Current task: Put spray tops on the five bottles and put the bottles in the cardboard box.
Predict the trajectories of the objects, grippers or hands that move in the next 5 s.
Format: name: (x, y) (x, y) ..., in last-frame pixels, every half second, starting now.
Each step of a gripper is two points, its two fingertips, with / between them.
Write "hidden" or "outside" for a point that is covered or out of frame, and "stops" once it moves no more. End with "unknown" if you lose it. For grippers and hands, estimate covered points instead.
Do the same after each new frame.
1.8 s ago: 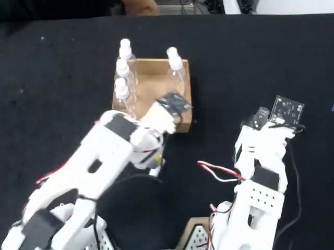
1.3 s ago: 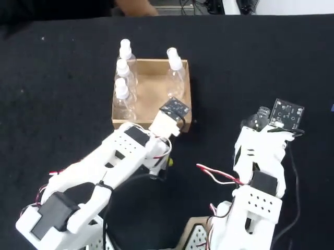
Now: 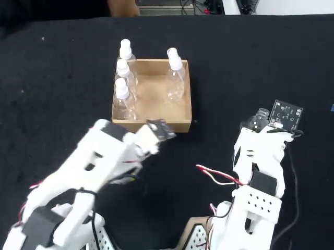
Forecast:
white spray top with tube: hidden (81, 176) (75, 163) (65, 140) (54, 118) (44, 106) (38, 103) (38, 103) (37, 105) (35, 111) (33, 117)
left gripper: (121, 174)/(128, 178) (83, 185)/(92, 189) (63, 182)/(75, 188) (56, 171)/(72, 177) (49, 160)/(69, 167) (37, 151)/(62, 162) (16, 114)/(43, 124) (15, 105)/(35, 108) (14, 102)/(28, 101) (13, 106)/(25, 107) (13, 110)/(22, 113)

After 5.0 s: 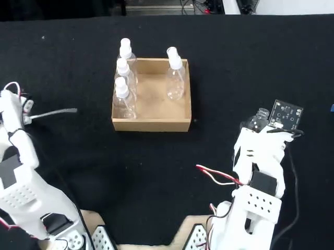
white spray top with tube: (33, 117) (31, 122) (31, 129) (18, 123) (11, 106) (34, 59) (111, 35) (183, 41) (193, 48) (192, 45) (191, 59)
clear plastic bottle: (256, 126) (256, 126) (256, 126) (256, 126) (245, 124) (212, 118) (183, 117) stops
left gripper: (13, 110)/(22, 113) (5, 114)/(13, 119) (7, 120)/(15, 125) (2, 107)/(8, 111) (0, 76)/(6, 76) (19, 35)/(41, 30) (97, 20)/(132, 21) (175, 22)/(205, 30) (188, 29)/(215, 40) (188, 26)/(215, 38) (187, 43)/(212, 55)
right gripper: (242, 122)/(268, 126) (242, 122)/(268, 126) (242, 122)/(268, 126) (242, 122)/(268, 126) (230, 120)/(257, 121) (195, 113)/(224, 106) (166, 111)/(193, 99) stops

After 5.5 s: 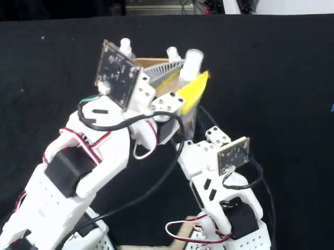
white spray top with tube: (189, 73) (177, 93) (179, 95) (182, 98) (201, 91) (206, 90) (195, 74) (188, 78) (182, 82) (179, 84) (188, 84)
clear plastic bottle: (183, 118) (183, 118) (183, 118) (183, 118) (197, 106) (198, 98) (192, 94) (187, 96) (182, 99) stops
left gripper: (186, 59)/(208, 71) (163, 60)/(197, 76) (145, 57)/(176, 65) (149, 64)/(182, 76) (85, 67)/(117, 66) (56, 97)/(87, 99) (64, 111)/(92, 106) (64, 113)/(92, 109) (65, 116)/(93, 112) stops
right gripper: (166, 112)/(193, 101) (166, 111)/(193, 101) (165, 111)/(193, 100) (165, 112)/(193, 101) (181, 97)/(213, 94) (184, 90)/(216, 86) (176, 84)/(205, 82) (172, 87)/(199, 85) (167, 90)/(192, 87) (164, 93)/(188, 89) (168, 92)/(194, 89)

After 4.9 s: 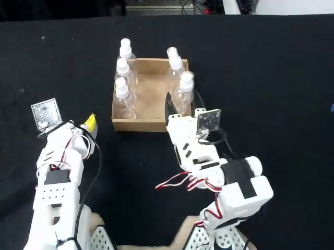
white spray top with tube: (186, 83) (197, 89) (189, 89) (187, 89) (181, 89) (175, 87) (181, 85) (180, 85) stops
clear plastic bottle: (182, 101) (176, 103) (171, 104) (168, 103) (176, 103) stops
left gripper: (66, 118)/(93, 114) (66, 118)/(93, 114) (66, 118)/(93, 114) (66, 118)/(93, 114) (66, 118)/(93, 114) (66, 118)/(93, 114) (66, 118)/(93, 114) (66, 118)/(93, 114) (66, 118)/(93, 114) (66, 118)/(93, 114) (70, 128)/(85, 125)
right gripper: (168, 92)/(194, 89) (169, 92)/(196, 90) (167, 91)/(191, 90) (168, 89)/(192, 87) (166, 89)/(188, 85) (166, 86)/(181, 80) (168, 90)/(198, 79) (168, 89)/(198, 78) (164, 82)/(196, 69) (168, 64)/(205, 48) (200, 82)/(219, 76)

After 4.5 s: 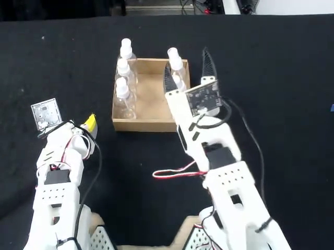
left gripper: (66, 118)/(93, 114) (70, 128)/(85, 125) (71, 140)/(79, 138) (70, 153)/(77, 152) (68, 167)/(74, 166) (79, 167)/(86, 167) (88, 167)/(95, 168) (88, 167)/(96, 168) stops
right gripper: (168, 64)/(205, 48) (200, 82)/(219, 76) (220, 104)/(227, 103) (220, 129)/(227, 129) (220, 155)/(226, 154) stops

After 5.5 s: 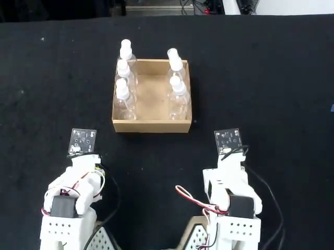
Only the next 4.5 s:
left gripper: (88, 168)/(98, 170) (83, 160)/(97, 162) (70, 162)/(86, 162) (73, 165)/(84, 165) (75, 167)/(81, 167) stops

